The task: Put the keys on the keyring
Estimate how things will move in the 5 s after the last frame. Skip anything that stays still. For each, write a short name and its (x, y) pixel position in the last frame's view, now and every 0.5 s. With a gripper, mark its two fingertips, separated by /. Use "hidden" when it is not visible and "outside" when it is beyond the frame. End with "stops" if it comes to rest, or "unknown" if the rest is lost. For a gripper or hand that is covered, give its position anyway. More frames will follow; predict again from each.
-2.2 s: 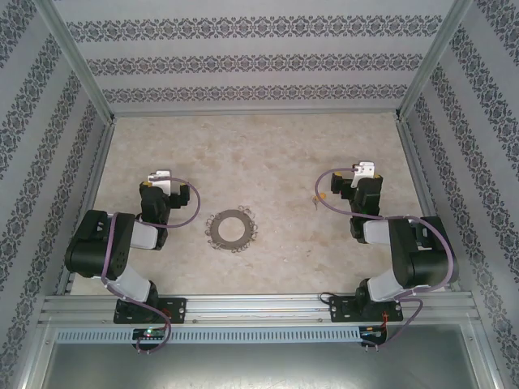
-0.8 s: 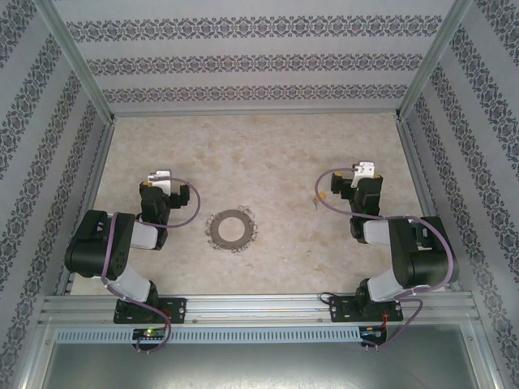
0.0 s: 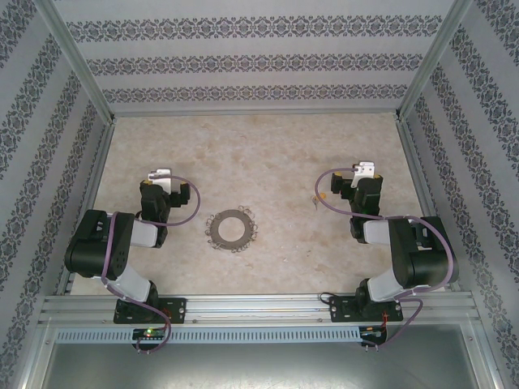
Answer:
robot's left gripper: (154, 180)/(182, 181) (152, 175)/(181, 176) (153, 167)/(181, 163) (198, 200)/(219, 198) (217, 211)/(230, 211) (238, 205)/(247, 208) (242, 207)/(248, 209) (236, 204)/(244, 207) (237, 210)/(241, 212) stops
robot's right gripper: (340, 173)/(368, 175) (344, 167)/(373, 170) (343, 158)/(373, 165) (286, 194)/(311, 188) (274, 198)/(296, 193) (276, 206)/(298, 202) (281, 206)/(303, 203) (280, 205)/(302, 203) (281, 205)/(303, 203) (282, 203)/(305, 202) (285, 202)/(307, 201)

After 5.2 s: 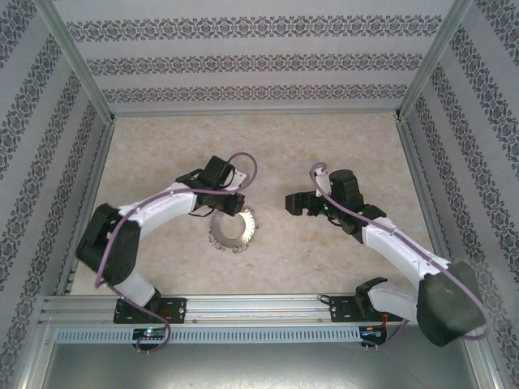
metal disc with keyrings: (233, 229) (245, 228) (256, 228) (258, 230) (258, 233) (256, 239) (251, 248) (254, 241) (258, 249) (258, 246) (256, 238)
robot's left gripper: (240, 206)/(241, 206) (245, 211)/(245, 211) (249, 223)/(249, 224) (250, 230)/(250, 231) (252, 230)/(252, 231) (252, 231)/(252, 232) (252, 231)/(252, 232) (255, 228)/(255, 232) (256, 231)/(257, 232) stops
robot's right gripper: (286, 200)/(307, 196) (274, 212)/(286, 196) (267, 228)/(271, 213) (262, 233)/(264, 219) (258, 234)/(259, 223) (255, 233)/(256, 228) (255, 231)/(255, 231) (259, 233)/(259, 233) (260, 234)/(260, 234) (263, 237)/(264, 229) (264, 233)/(267, 224)

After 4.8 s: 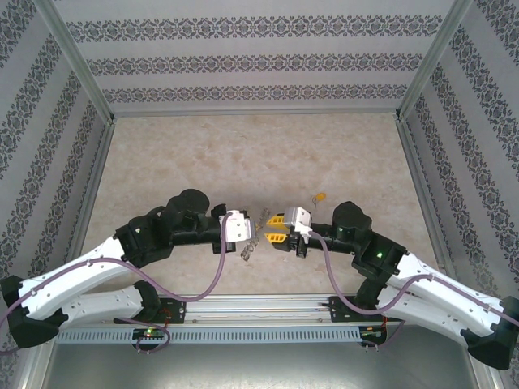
metal disc with keyrings: (255, 234) (257, 243) (260, 249) (260, 245) (260, 244) (261, 251) (261, 249) (256, 239) (256, 241) (256, 243) (254, 245)
robot's left gripper: (257, 227)/(257, 228) (254, 229)/(254, 230) (256, 231)/(256, 231) (250, 227)/(251, 234) (254, 230)/(254, 238) (260, 235)/(260, 239) (259, 232)/(259, 233) (255, 227)/(255, 228) (254, 234)/(254, 235) stops
robot's right gripper: (264, 235)/(266, 226) (262, 234)/(264, 225) (258, 236)/(259, 228) (262, 233)/(262, 233) (261, 237)/(261, 237) (260, 238)/(260, 238) (265, 238)/(268, 227) (264, 236)/(267, 226) (259, 235)/(261, 227) (257, 236)/(258, 229) (254, 239)/(256, 229)

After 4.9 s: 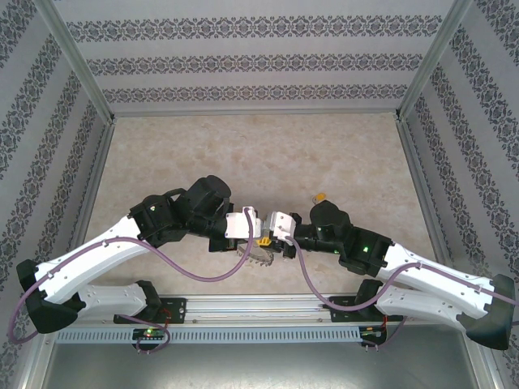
robot's right gripper: (254, 238)/(256, 228) (254, 242)/(255, 234) (255, 239)/(255, 239) (254, 243)/(255, 238) (254, 241)/(255, 234) (256, 237)/(257, 235) (261, 240)/(261, 240) (260, 242)/(260, 242) (261, 245)/(263, 233) (264, 240)/(266, 231) (258, 241)/(260, 232)

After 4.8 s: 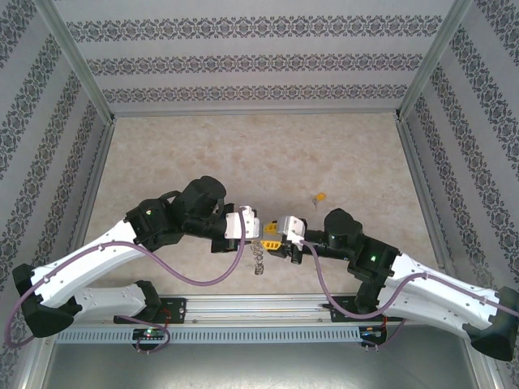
robot's right gripper: (261, 242)/(262, 233) (257, 238)/(257, 237) (265, 241)/(265, 241) (261, 242)/(261, 242) (260, 243)/(260, 243) (268, 242)/(270, 229) (264, 244)/(266, 234) (260, 246)/(262, 237) (258, 241)/(258, 241) (259, 243)/(259, 243) (261, 244)/(261, 238)

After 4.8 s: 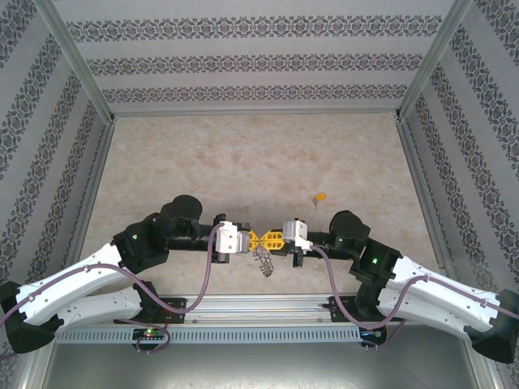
metal disc with keyrings: (260, 250) (256, 244) (253, 243) (251, 248) (249, 249) stops
robot's left gripper: (258, 241)/(258, 242) (254, 233)/(254, 234) (253, 237)/(253, 238) (250, 233)/(250, 234) (249, 232)/(249, 233) (249, 232)/(249, 233) (248, 233)/(248, 233) stops
robot's right gripper: (260, 242)/(260, 242) (272, 242)/(278, 220) (309, 190)/(327, 183) (313, 195)/(328, 193) (305, 194)/(320, 189) (308, 199)/(319, 193) (309, 199)/(319, 194) stops

